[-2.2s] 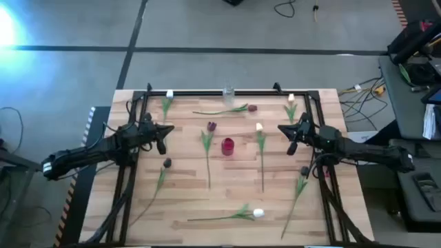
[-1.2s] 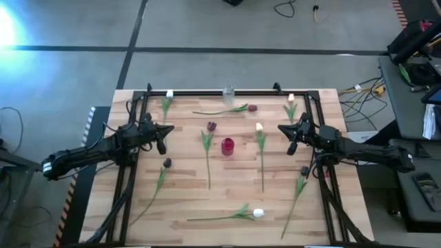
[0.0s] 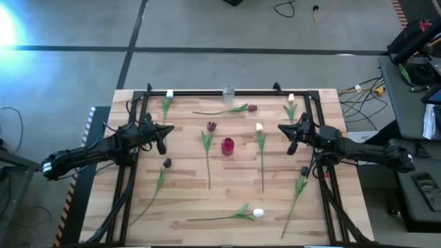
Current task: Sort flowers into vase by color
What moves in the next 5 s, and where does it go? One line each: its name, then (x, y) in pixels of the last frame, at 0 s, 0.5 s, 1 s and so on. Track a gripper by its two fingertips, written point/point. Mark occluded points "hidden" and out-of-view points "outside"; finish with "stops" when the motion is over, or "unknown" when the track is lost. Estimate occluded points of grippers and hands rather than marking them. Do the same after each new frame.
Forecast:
cream tulip: (261, 153) (261, 153) (261, 153) (261, 153) (261, 153) (259, 150) (250, 134) (241, 119) (240, 91) (238, 67) (230, 61)
robot's right gripper: (277, 127)/(277, 127) (275, 131)/(275, 131) (270, 135)/(270, 135) (266, 136)/(267, 136) (257, 138)/(262, 136) (258, 138)/(259, 138) (245, 127)/(245, 127) (234, 112)/(234, 111) (238, 72)/(239, 72) (237, 56)/(237, 56) (228, 48)/(228, 48)

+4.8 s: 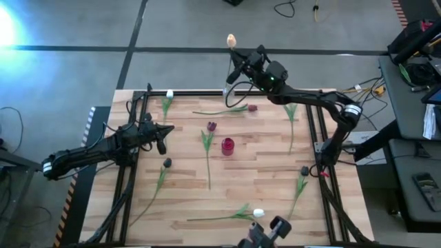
cream tulip: (230, 62) (231, 59) (231, 62) (231, 65) (232, 70) (233, 74) (231, 75) (229, 74) (229, 74) (233, 76) (235, 79)
robot's right gripper: (230, 49)/(230, 49) (230, 46)/(230, 46) (230, 49)/(230, 49) (230, 55)/(230, 55) (233, 63)/(233, 63) (235, 65)/(235, 65) (229, 69)/(229, 68) (226, 67)/(226, 67) (226, 71)/(228, 69) (224, 75)/(230, 70) (224, 75)/(229, 70)

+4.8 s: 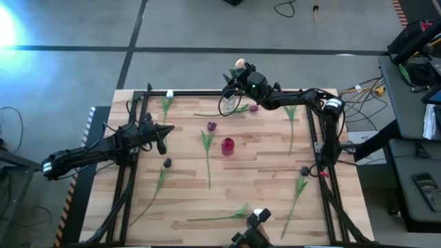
robot's right gripper: (224, 74)/(230, 70) (223, 78)/(228, 73) (227, 78)/(233, 73) (231, 79)/(240, 72) (241, 81)/(250, 73) (249, 99)/(256, 91) (267, 126)/(268, 125) (281, 150)/(281, 150) (282, 137)/(282, 137) (278, 139)/(278, 139) (275, 145)/(278, 143)

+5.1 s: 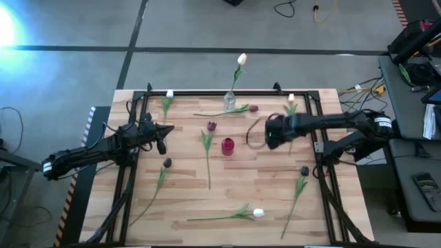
pale pink tulip: (291, 121) (291, 121) (290, 120) (287, 115) (276, 96) (255, 84) (235, 76) (224, 70) (225, 70) (226, 73) (226, 74)
robot's right gripper: (281, 137)/(285, 135) (288, 114)/(293, 113) (284, 112)/(291, 110) (285, 102)/(285, 102) (271, 84)/(272, 84) (256, 79)/(256, 79) (232, 69)/(233, 68) (225, 63)/(225, 62) (226, 61)/(226, 61) (226, 65)/(226, 65) (226, 67)/(226, 67)

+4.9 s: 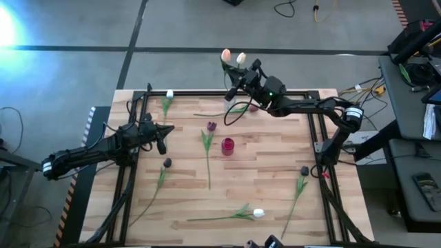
pale pink tulip: (226, 74) (227, 77) (228, 83) (230, 86) (234, 85) (235, 81) (236, 78) stops
robot's left gripper: (174, 127)/(174, 127) (174, 127)/(174, 127) (174, 127)/(174, 127) (174, 127)/(174, 127) (174, 127)/(174, 127) (174, 127)/(174, 127) (174, 127)/(174, 127) (175, 128)/(175, 128) (168, 118)/(168, 118) (166, 110)/(169, 112) (163, 107)/(167, 109)
robot's right gripper: (226, 66)/(226, 66) (227, 70)/(227, 70) (226, 73)/(230, 70) (226, 82)/(231, 77) (236, 84)/(241, 78) (248, 89)/(253, 84) (255, 106)/(255, 106) (255, 116)/(255, 116) (256, 118)/(256, 118) (256, 119)/(256, 119) (255, 122)/(255, 122)

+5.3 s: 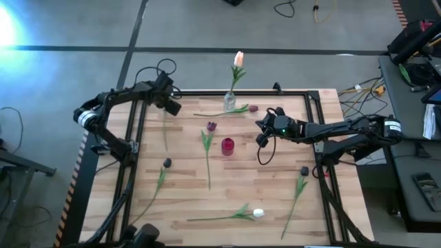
white tulip: (166, 116) (166, 116) (167, 117) (168, 117) (168, 117) (170, 110) (174, 101) (190, 87) (201, 67) (209, 62) (216, 61)
robot's left gripper: (165, 105)/(171, 108) (168, 105)/(174, 109) (172, 100)/(172, 100) (174, 94)/(174, 94) (171, 106)/(174, 109) (167, 105)/(171, 109) (179, 99)/(179, 99) (197, 77)/(197, 77) (201, 59)/(201, 59) (216, 54)/(216, 54) (219, 54)/(219, 54)

